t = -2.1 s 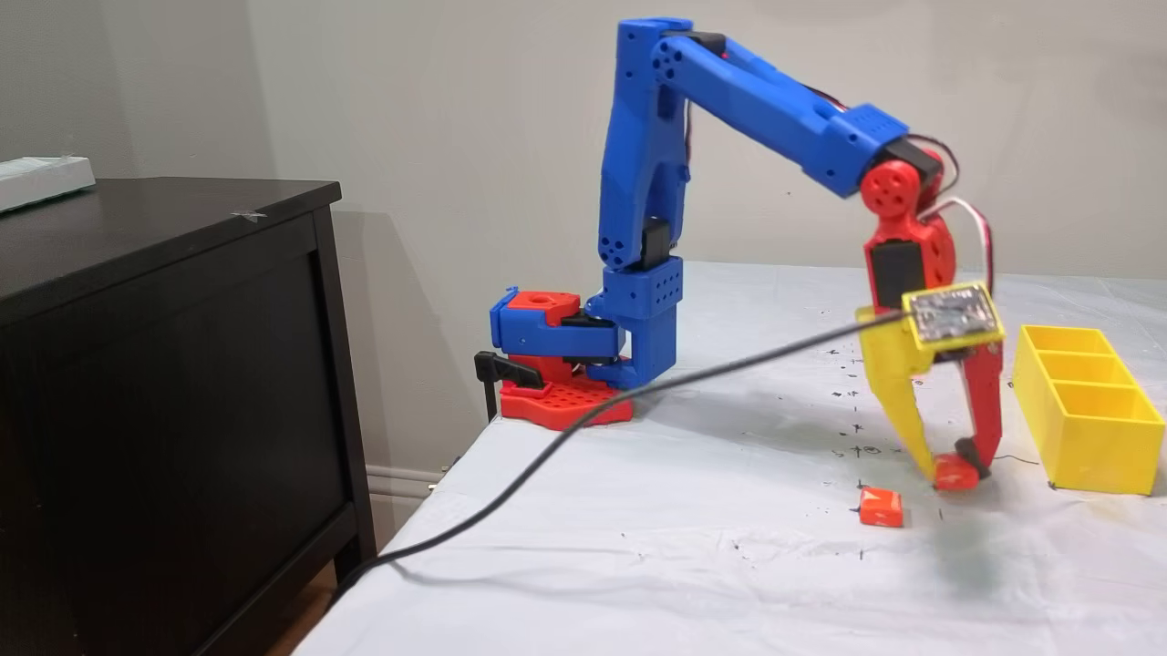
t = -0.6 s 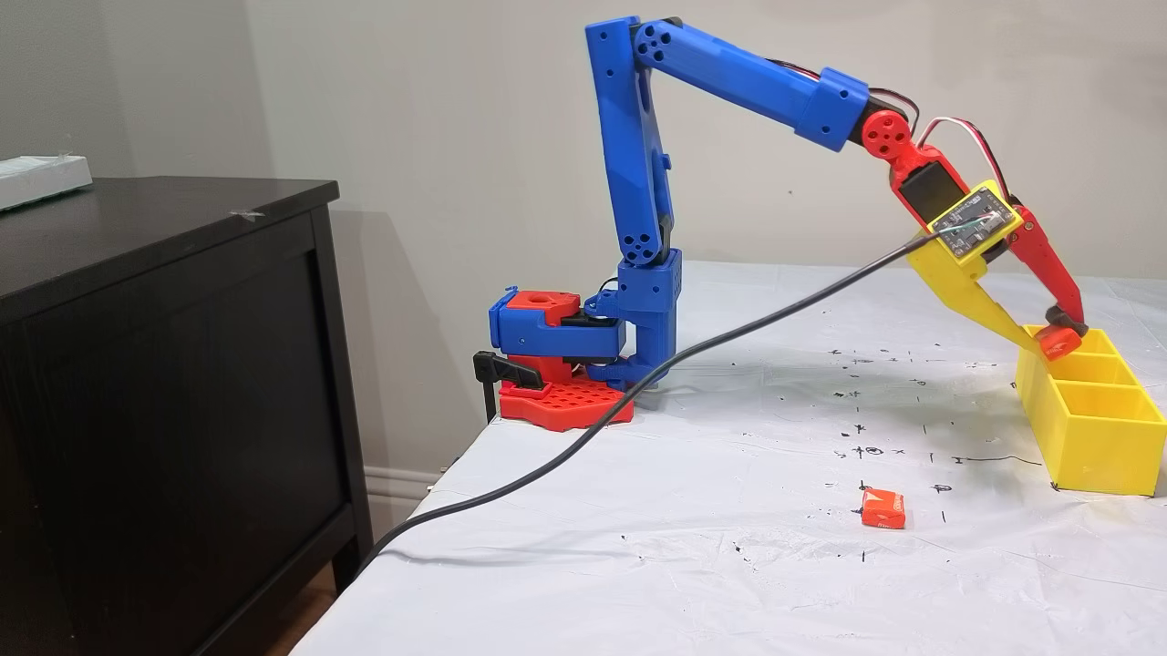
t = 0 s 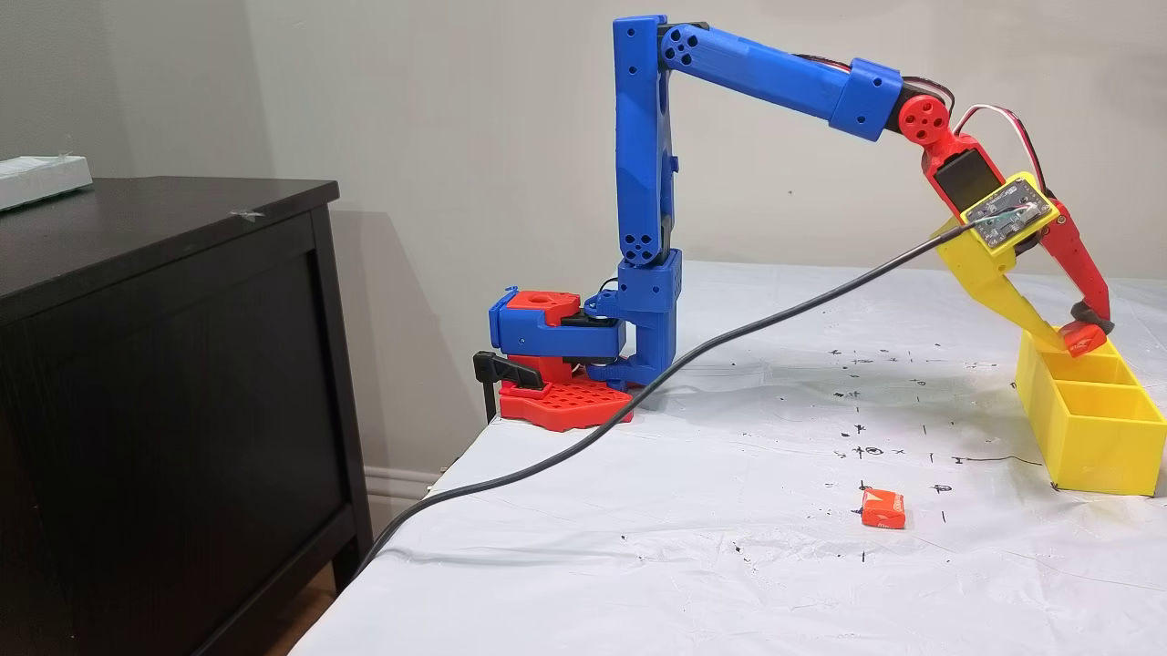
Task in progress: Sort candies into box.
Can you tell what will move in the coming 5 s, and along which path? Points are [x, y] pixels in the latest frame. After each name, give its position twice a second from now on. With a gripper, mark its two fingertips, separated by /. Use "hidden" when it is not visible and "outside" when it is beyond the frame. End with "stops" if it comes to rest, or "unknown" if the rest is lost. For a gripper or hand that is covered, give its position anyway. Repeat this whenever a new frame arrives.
orange wrapped candy: [882, 508] [882, 508] [882, 508] [882, 508] [882, 508] [882, 508] [882, 508] [882, 508] [882, 508] [882, 508] [935, 460]
yellow and red gripper: [1065, 350]/[1105, 330] [1065, 350]/[1145, 304] [1038, 343]/[1067, 328] [974, 366]/[988, 360] [911, 415]/[953, 410] [861, 462]/[950, 460] [848, 492]/[958, 492] [857, 500]/[962, 502] [854, 507]/[954, 510] [846, 518]/[943, 521] [910, 471]/[962, 470]

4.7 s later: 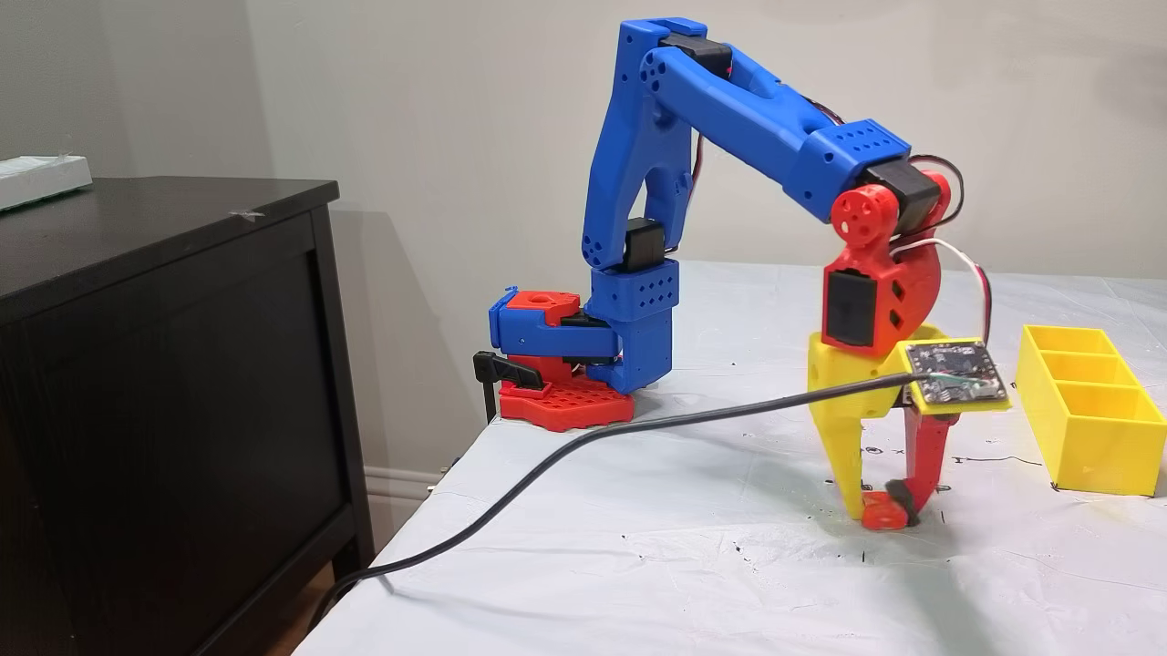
orange wrapped candy: [884, 510] [969, 427] [1045, 360] [1080, 356] [1097, 362] [1090, 374] hidden hidden hidden hidden hidden
yellow and red gripper: [857, 519]/[912, 523] [945, 439]/[996, 434] [1023, 374]/[1071, 362] [1058, 369]/[1108, 357] [1075, 374]/[1126, 362] [1069, 386]/[1134, 371] [1057, 371]/[1129, 354] [1028, 334]/[1063, 323] [985, 321]/[997, 314] [922, 345]/[932, 338] [859, 369]/[866, 361]

